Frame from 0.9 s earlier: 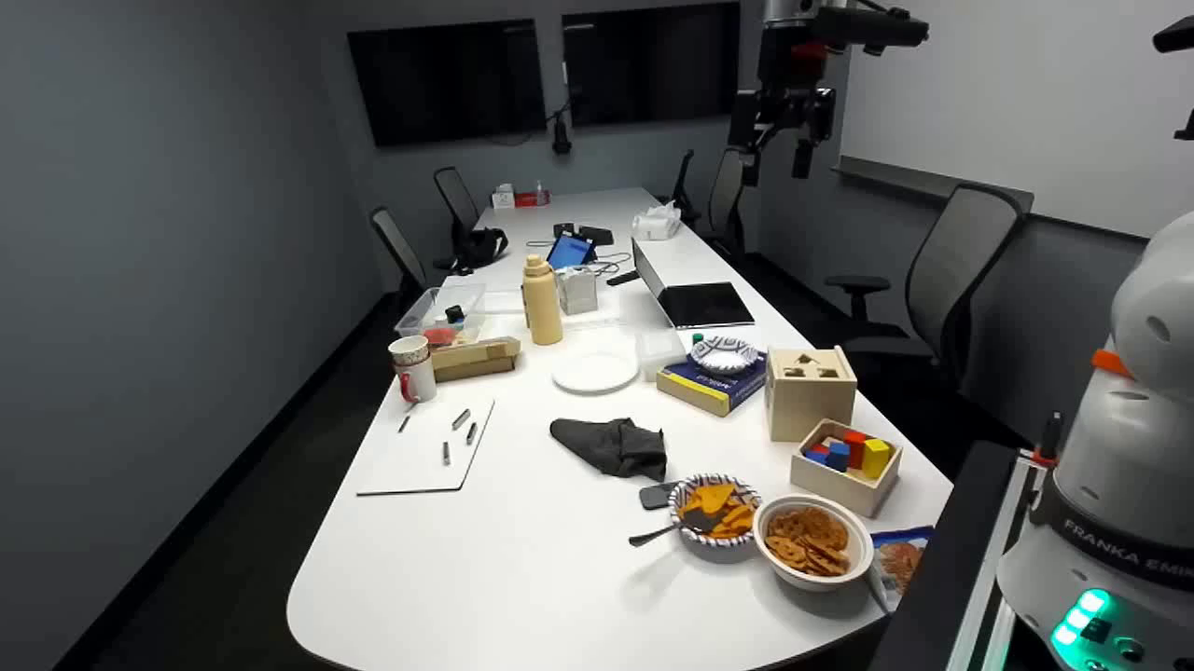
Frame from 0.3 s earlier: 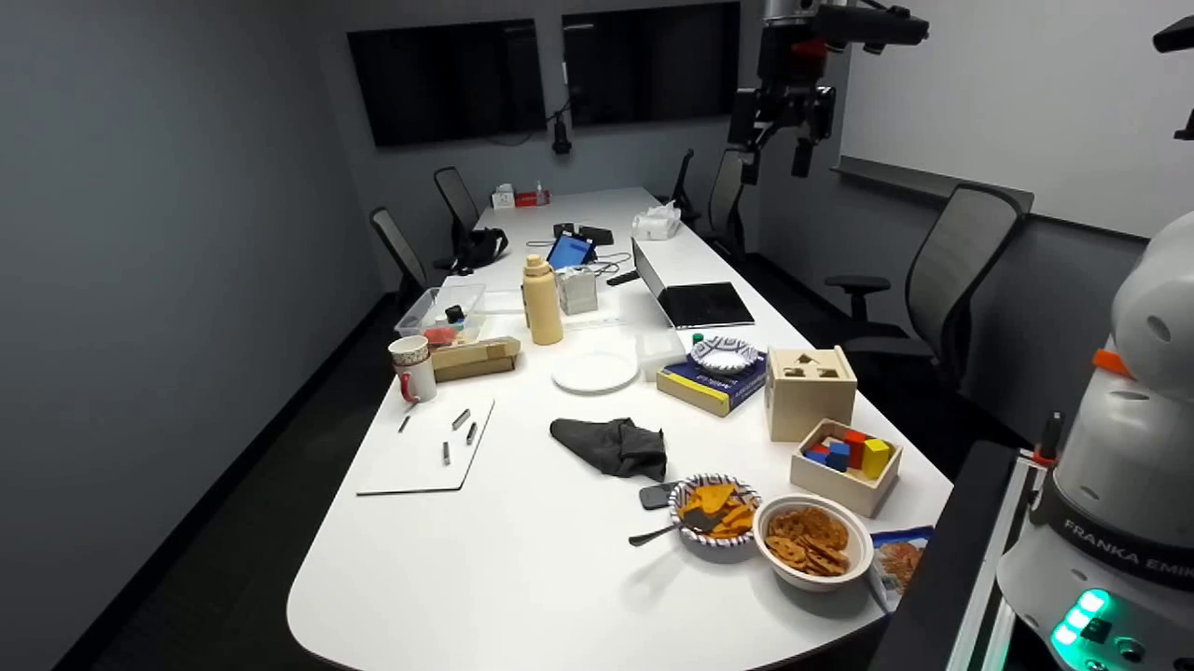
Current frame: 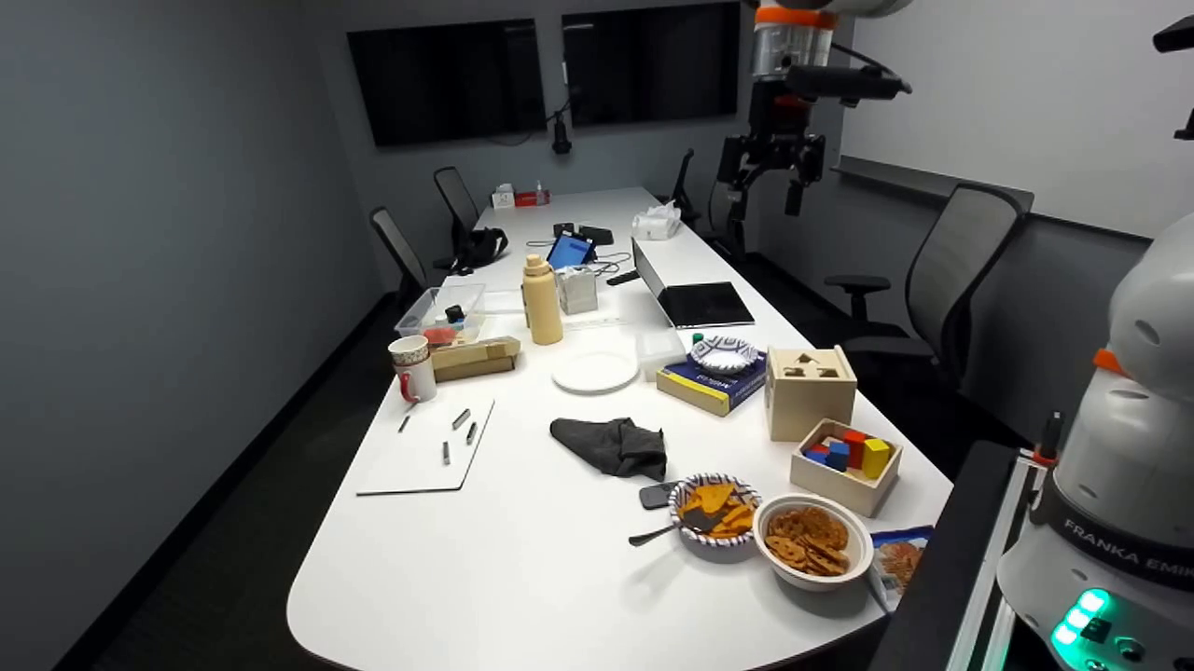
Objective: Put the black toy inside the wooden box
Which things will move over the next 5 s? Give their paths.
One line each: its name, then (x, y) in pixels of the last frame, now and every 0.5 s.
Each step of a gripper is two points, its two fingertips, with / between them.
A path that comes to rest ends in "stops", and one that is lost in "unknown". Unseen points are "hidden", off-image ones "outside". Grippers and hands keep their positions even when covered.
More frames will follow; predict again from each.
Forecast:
dark blue block: (838, 464) (838, 464) (838, 464) (838, 464) (838, 464) (838, 464) (838, 464) (838, 463) (839, 455) (843, 439) (848, 378)
gripper: (790, 218)/(741, 223) (780, 307)/(727, 304) (801, 364)/(748, 355) (832, 407)/(780, 391) (856, 430)/(802, 415) (873, 446)/(817, 432) (873, 454)/(818, 440) (865, 460)/(818, 447) (853, 460)/(832, 454) (856, 434)/(835, 429) (861, 371)/(840, 369)

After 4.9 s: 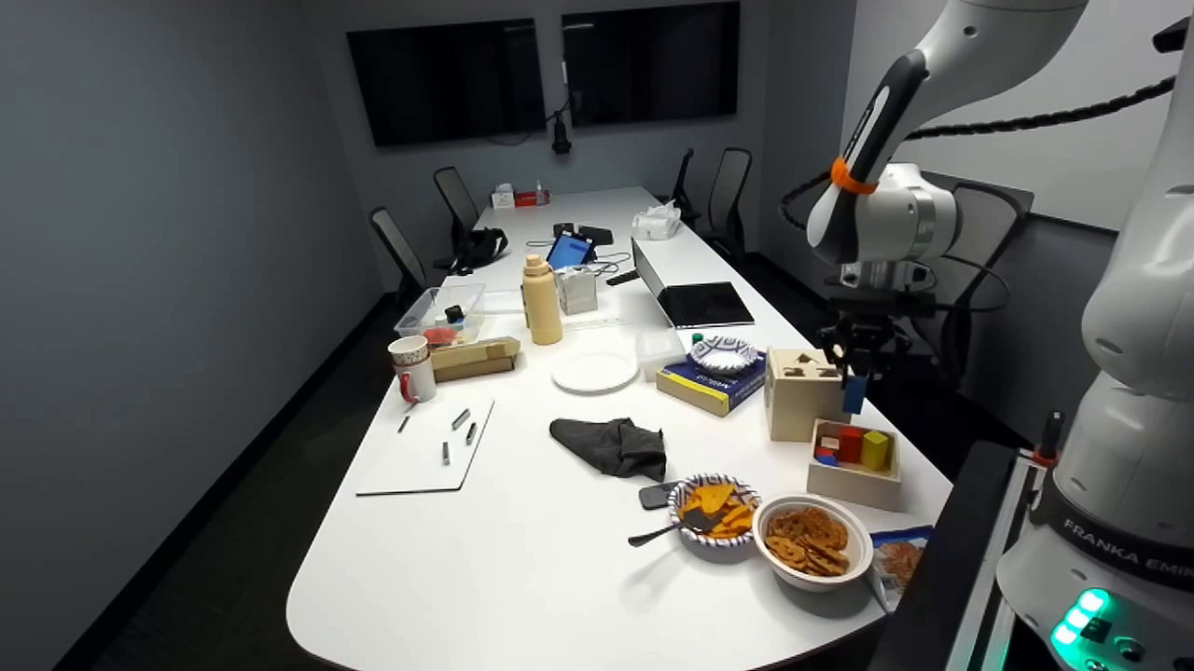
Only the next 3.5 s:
dark blue block: (854, 395) (830, 332) (837, 331) (835, 339) (830, 349) (830, 356) stops
gripper: (866, 392)/(845, 389) (842, 326)/(821, 324) (852, 321)/(832, 320) (852, 339)/(832, 339) (842, 343)/(822, 343) (840, 351)/(821, 351) stops

